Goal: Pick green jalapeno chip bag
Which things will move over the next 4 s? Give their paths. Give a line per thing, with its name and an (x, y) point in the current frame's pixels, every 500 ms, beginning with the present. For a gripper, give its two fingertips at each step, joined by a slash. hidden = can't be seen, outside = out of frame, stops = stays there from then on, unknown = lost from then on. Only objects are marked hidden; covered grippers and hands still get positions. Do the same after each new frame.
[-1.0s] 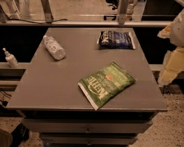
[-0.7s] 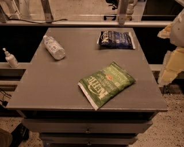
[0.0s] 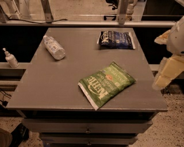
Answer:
green jalapeno chip bag: (106, 85) (106, 85) (106, 85) (106, 85) (106, 85) (104, 85) (103, 85) (103, 80) (102, 71)
robot gripper: (155, 88)/(155, 41) (143, 91)/(146, 49) (132, 94)/(138, 56) (122, 97)/(129, 63) (115, 98)/(121, 69) (115, 91)/(118, 74) (115, 85)/(116, 79) (116, 79)/(117, 73) (116, 69)/(117, 64)

